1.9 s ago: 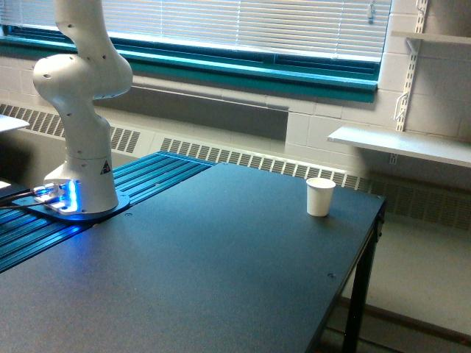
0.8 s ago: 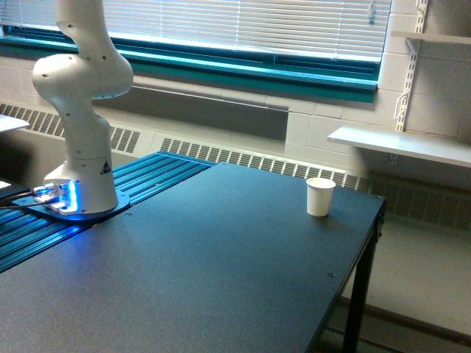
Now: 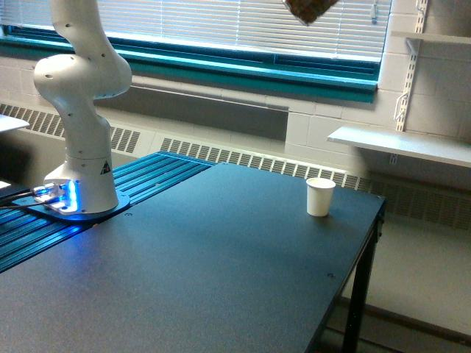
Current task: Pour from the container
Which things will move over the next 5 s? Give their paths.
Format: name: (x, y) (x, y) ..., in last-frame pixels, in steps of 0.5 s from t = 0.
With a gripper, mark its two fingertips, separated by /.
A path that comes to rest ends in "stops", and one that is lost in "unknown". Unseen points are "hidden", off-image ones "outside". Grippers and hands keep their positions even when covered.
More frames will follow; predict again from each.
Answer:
clear plastic cup: (322, 1) (327, 16) (326, 35) (322, 59) (316, 79) (311, 93) (303, 114) (296, 131) (295, 141) (293, 151) (291, 158)
gripper: outside (324, 18)/(326, 20) (323, 42)/(325, 43) (319, 67)/(320, 68) (314, 85)/(314, 86) (309, 100)/(308, 101) (301, 120)/(301, 119) (294, 137)/(294, 137) (293, 146)/(293, 146) (290, 156)/(289, 155) (288, 162)/(288, 162)

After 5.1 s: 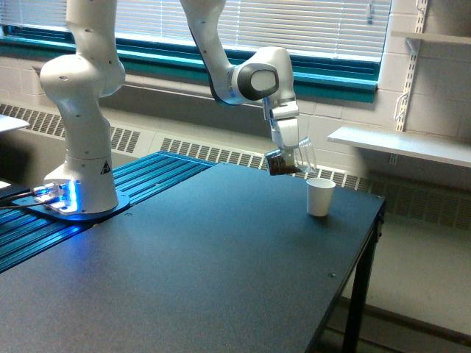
clear plastic cup: (291, 159) (292, 162) (295, 164) (296, 166) (297, 167) (301, 168) (303, 168) (304, 168) (306, 168) stops
gripper: (288, 163)/(288, 162) (289, 166)/(288, 165) (292, 168)/(291, 167) (293, 171)/(292, 170) (294, 171)/(293, 171) (298, 172)/(296, 171) (299, 172)/(298, 172) (301, 172)/(299, 171) (303, 171)/(301, 171) stops

